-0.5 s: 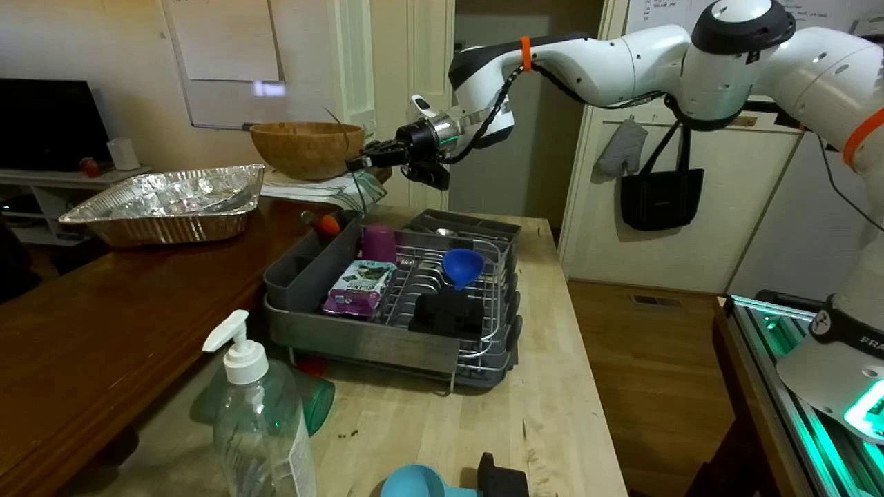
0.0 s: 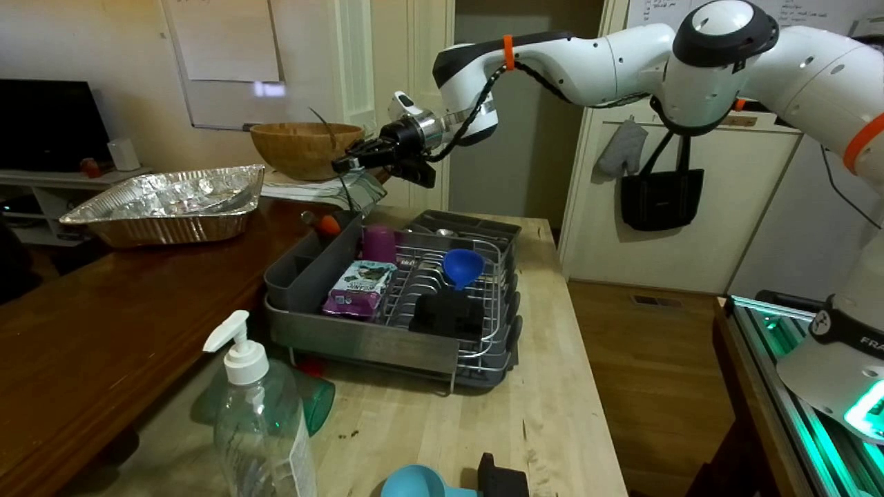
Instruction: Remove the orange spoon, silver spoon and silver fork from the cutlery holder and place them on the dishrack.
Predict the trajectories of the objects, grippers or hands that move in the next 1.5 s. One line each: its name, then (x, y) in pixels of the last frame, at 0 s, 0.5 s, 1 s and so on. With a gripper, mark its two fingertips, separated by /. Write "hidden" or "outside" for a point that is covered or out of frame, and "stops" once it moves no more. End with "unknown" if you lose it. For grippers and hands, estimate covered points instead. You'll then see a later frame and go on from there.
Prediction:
silver fork: (336, 160) (323, 168) (320, 206) (320, 231)
gripper: (334, 171)/(337, 172) (322, 178)/(325, 180) (317, 190)/(321, 192) (315, 150)/(327, 159)

